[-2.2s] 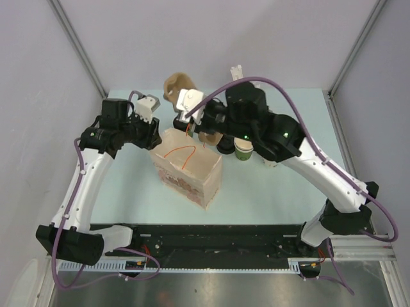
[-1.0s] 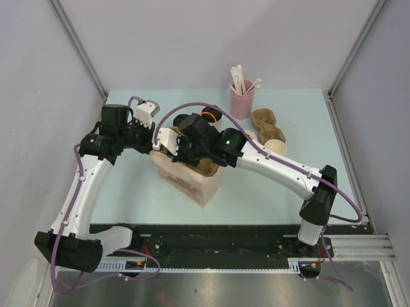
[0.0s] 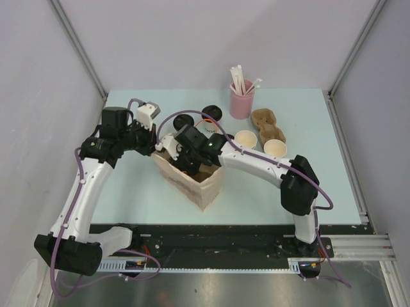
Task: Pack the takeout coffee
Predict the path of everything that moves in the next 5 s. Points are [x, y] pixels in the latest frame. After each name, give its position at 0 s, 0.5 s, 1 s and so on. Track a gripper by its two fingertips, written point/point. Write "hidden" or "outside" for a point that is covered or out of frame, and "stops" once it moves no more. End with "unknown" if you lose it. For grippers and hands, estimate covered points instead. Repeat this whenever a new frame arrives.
paper bag with orange handles: [189, 171] [190, 172] [190, 173] [190, 173] [190, 173] [190, 174] [189, 175] [184, 171] [176, 164] [172, 164] [172, 164]
brown cardboard cup carrier: [192, 169] hidden hidden hidden [190, 176] [190, 176] [189, 177] hidden hidden hidden hidden
robot's left gripper: [161, 145]/[161, 145] [161, 146]/[161, 146] [161, 146]/[161, 146] [161, 146]/[161, 146] [161, 145]/[161, 145] [161, 145]/[161, 145] [160, 145]/[160, 145] [155, 146]/[155, 146] [144, 146]/[144, 146] [139, 145]/[139, 145] [141, 145]/[141, 145]
robot's right gripper: [183, 175]/[183, 174] [189, 183]/[189, 183] [189, 190]/[189, 190] [185, 192]/[191, 184] [178, 180]/[190, 164] [175, 176]/[189, 157] [172, 169]/[186, 147] [197, 122]/[216, 105] [211, 104]/[225, 94] [215, 101]/[224, 94] [214, 110]/[221, 104]

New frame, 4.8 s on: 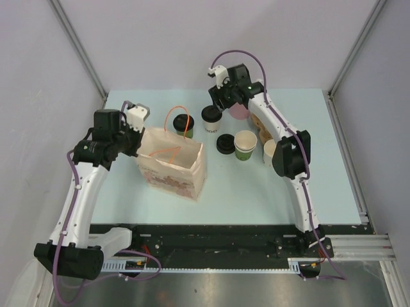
paper bag with orange handles: [172, 164] [172, 164] [172, 164] [173, 164] [179, 165] [186, 166] [188, 167] [188, 169] stops
white coffee cup with black lid: [212, 119] [212, 119] [213, 118] [213, 121] [217, 97] [210, 94] [193, 139] [196, 164] [199, 176] [200, 179] [200, 180]
robot's left gripper: [140, 145]/[140, 145] [141, 145]/[141, 145] [142, 145]/[142, 145] [143, 145]/[143, 145] [151, 146]/[151, 146] [160, 145]/[160, 145] stops
robot's right gripper: [214, 108]/[223, 101] [215, 109]/[220, 104] [215, 108]/[218, 105] [216, 108]/[216, 108] [222, 85]/[222, 85] [220, 77]/[220, 77] [199, 123]/[199, 123] [201, 156]/[201, 156] [197, 168]/[197, 168] [194, 177]/[194, 177] [193, 176]/[193, 176]

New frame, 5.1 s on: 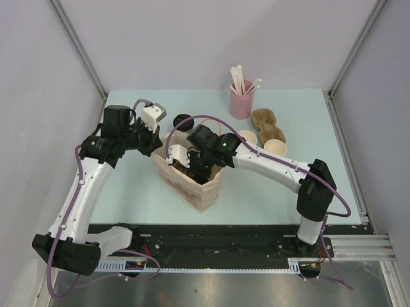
paper bag with orange handles: [188, 171] [189, 173] [189, 171] [189, 169] [189, 167] [190, 166] [188, 165] [186, 164] [182, 168] [183, 179] [183, 182]
brown cardboard cup carrier: [188, 176] [188, 176] [188, 175] [188, 173] [188, 172] [188, 171] [187, 171] [184, 172] [181, 172] [181, 180] [182, 182]
robot's left gripper: [162, 144]/[162, 144] [161, 143]/[161, 143] [161, 143]/[161, 143] [160, 142]/[160, 142] [161, 142]/[161, 142] [163, 143]/[163, 143] [162, 142]/[162, 142] [161, 141]/[161, 141] [159, 140]/[159, 140] [158, 149]/[158, 149] [156, 159]/[156, 159]
robot's right gripper: [194, 177]/[194, 177] [194, 177]/[194, 177] [196, 180]/[196, 171] [195, 178]/[198, 159] [192, 173]/[196, 151] [191, 170]/[198, 149] [191, 165]/[201, 148] [183, 175]/[193, 156] [175, 187]/[185, 168] [170, 195]/[179, 175] [174, 193]/[187, 172]

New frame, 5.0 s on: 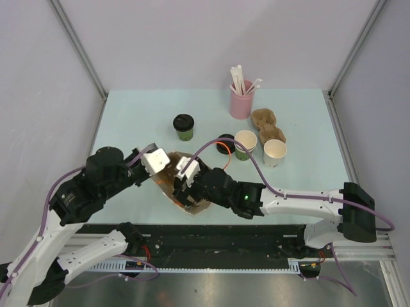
paper bag with orange handles: [183, 182] [186, 177] [190, 176] [191, 177] [195, 177] [196, 179] [197, 181] [193, 179] [195, 179] [200, 182] [198, 179]
brown cardboard cup carrier: [181, 182] [184, 178] [187, 178] [188, 179] [192, 180] [192, 181] [193, 183] [189, 181] [191, 181] [197, 186] [194, 183]
white coffee cup with black lid: hidden [192, 195] [195, 194] [197, 193] [199, 191] [200, 193] [202, 195] [196, 192] [198, 185] [207, 188] [203, 186]
robot's left gripper: [156, 158]/[156, 158] [167, 159]/[167, 159] [174, 159]/[174, 159] [176, 159]/[176, 159] [176, 159]/[176, 159] [176, 163]/[176, 163] [178, 161]/[178, 161] [172, 158]/[172, 158] [166, 165]/[166, 165] [172, 167]/[172, 167] [167, 164]/[167, 164]
robot's right gripper: [173, 193]/[186, 172] [179, 193]/[194, 176] [185, 188]/[202, 176] [187, 186]/[203, 174] [191, 180]/[206, 169] [189, 182]/[204, 171] [189, 184]/[204, 171] [185, 182]/[200, 171] [181, 174]/[198, 166] [184, 164]/[200, 158] [183, 165]/[198, 159]

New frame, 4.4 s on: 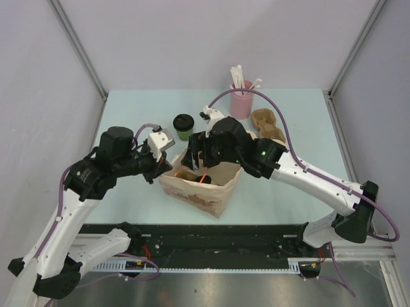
paper bag with orange handles: [201, 182] [198, 179] [196, 176] [189, 171] [184, 177] [178, 197] [178, 206] [185, 203] [186, 202] [186, 200] [187, 196]
brown cardboard cup carrier: [197, 186] [195, 183] [192, 180] [185, 175] [178, 178] [175, 191] [178, 198] [184, 196] [185, 196] [185, 193] [185, 190]
white coffee cup with black lid: [208, 188] [204, 186] [200, 184] [192, 180] [181, 183] [176, 199] [179, 207] [186, 206] [187, 205] stops
robot's left gripper: [172, 167]/[172, 167] [167, 165]/[167, 165] [167, 163]/[167, 163] [169, 143]/[169, 143] [170, 140]/[170, 140] [163, 164]/[163, 164] [169, 169]/[169, 169] [178, 162]/[178, 162] stops
robot's right gripper: [182, 162]/[199, 157] [182, 167]/[197, 160] [190, 157]/[206, 151] [195, 166]/[209, 161] [187, 151]/[200, 147] [168, 171]/[175, 164] [177, 176]/[182, 169] [170, 176]/[176, 166] [183, 188]/[190, 177] [171, 181]/[177, 176] [184, 196]/[189, 192]

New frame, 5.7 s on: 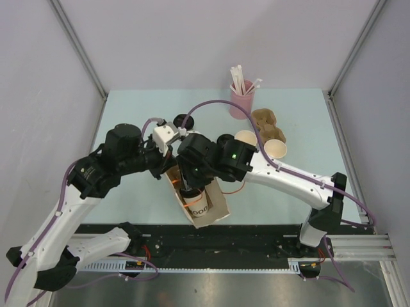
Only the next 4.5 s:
paper bag with orange handles: [197, 193] [196, 187] [196, 188] [197, 190] [196, 186] [199, 174] [202, 162] [206, 151] [199, 155] [203, 161]
brown cardboard cup carrier: [192, 190] [191, 187] [191, 188] [191, 189] hidden hidden hidden [202, 151] [197, 156] [203, 161]
white coffee cup with black lid: [195, 200] [194, 198] [194, 199] [195, 199] [197, 199] hidden hidden [208, 162] hidden hidden
robot's left gripper: [179, 162]/[179, 162] [176, 160]/[176, 160] [177, 159]/[177, 159] [178, 159]/[178, 159] [177, 160]/[177, 160] [179, 160]/[179, 160] [178, 158]/[178, 158] [176, 167]/[176, 167] [171, 122]/[183, 131] [183, 125]/[193, 138]
robot's right gripper: [182, 187]/[190, 184] [183, 185]/[194, 181] [187, 175]/[187, 175] [190, 191]/[193, 190] [186, 188]/[202, 185] [187, 178]/[205, 181] [194, 168]/[211, 172] [192, 156]/[206, 160] [187, 174]/[199, 174] [183, 173]/[195, 172]

